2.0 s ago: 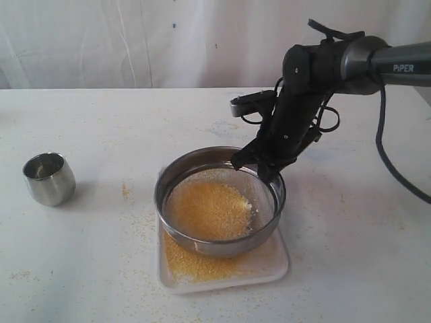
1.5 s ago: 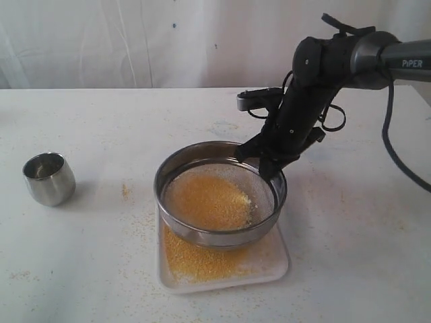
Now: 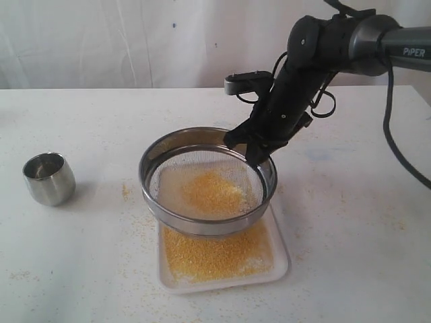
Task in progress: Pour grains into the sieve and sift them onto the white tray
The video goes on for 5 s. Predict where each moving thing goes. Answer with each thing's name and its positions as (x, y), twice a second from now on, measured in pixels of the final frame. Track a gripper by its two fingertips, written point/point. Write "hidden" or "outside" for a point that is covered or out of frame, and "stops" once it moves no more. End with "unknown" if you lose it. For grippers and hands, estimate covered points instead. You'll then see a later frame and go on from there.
round metal sieve: (208, 182) (208, 180) (226, 194) (222, 190) (213, 180) (218, 180) (223, 188) (215, 181) (210, 190) (215, 197) (221, 201)
robot's right gripper: (250, 163)/(252, 162) (249, 164)/(251, 164) (260, 165)/(262, 164) (262, 165)/(264, 164) (255, 160)/(257, 160) (255, 159)/(257, 158) (259, 160)/(261, 159) (255, 163)/(257, 162) (248, 167)/(249, 166) (256, 170)/(258, 169) (257, 170)/(259, 170)

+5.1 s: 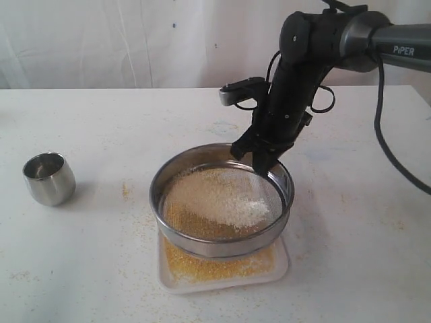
round metal sieve: (222, 201) (217, 198) (214, 200) (215, 202) (219, 182) (209, 172) (206, 165) (212, 164) (221, 187) (227, 200) (220, 198)
robot's right gripper: (257, 172)/(259, 172) (255, 169)/(257, 168) (249, 172)/(251, 171) (257, 171)/(259, 171) (262, 167)/(264, 166) (250, 155)/(252, 154) (250, 153)/(252, 153) (254, 163)/(256, 163) (259, 162)/(261, 162) (262, 165)/(263, 164) (258, 161)/(260, 160)

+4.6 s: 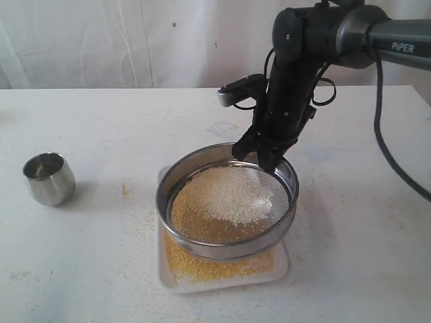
round metal sieve: (228, 202) (218, 197) (210, 193) (209, 194) (207, 195) (218, 203) (215, 207) (212, 201) (211, 187) (209, 195) (211, 190)
robot's right gripper: (264, 168)/(266, 167) (253, 163)/(255, 162) (252, 156)/(255, 155) (248, 164)/(250, 163) (248, 170)/(250, 169) (255, 173)/(256, 172) (253, 174)/(255, 173) (246, 170)/(248, 169) (250, 165)/(252, 164) (250, 169)/(252, 168) (246, 167)/(248, 166)

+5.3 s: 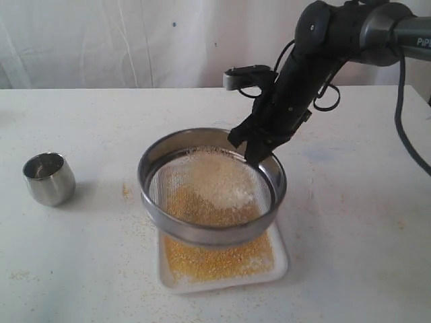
round metal sieve: (212, 187) (212, 182) (211, 181) (212, 194) (230, 194) (223, 184) (217, 173) (209, 182) (207, 193) (210, 207) (209, 215)
robot's right gripper: (247, 166)/(249, 165) (248, 161)/(250, 160) (246, 168)/(248, 167) (252, 156)/(254, 156) (272, 169)/(274, 167) (261, 151)/(263, 149) (259, 137)/(261, 136) (252, 142)/(254, 141) (249, 172)/(251, 171) (251, 181)/(252, 180) (248, 190)/(256, 186)

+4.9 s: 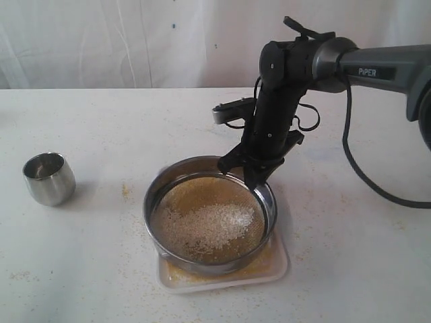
robot's right gripper: (248, 188)/(254, 186) (241, 177)/(260, 168) (262, 100)/(264, 99) (337, 129)/(337, 129) (366, 212)/(366, 212) (381, 173)/(381, 173) (416, 248)/(416, 248) (417, 262)/(417, 262) stops

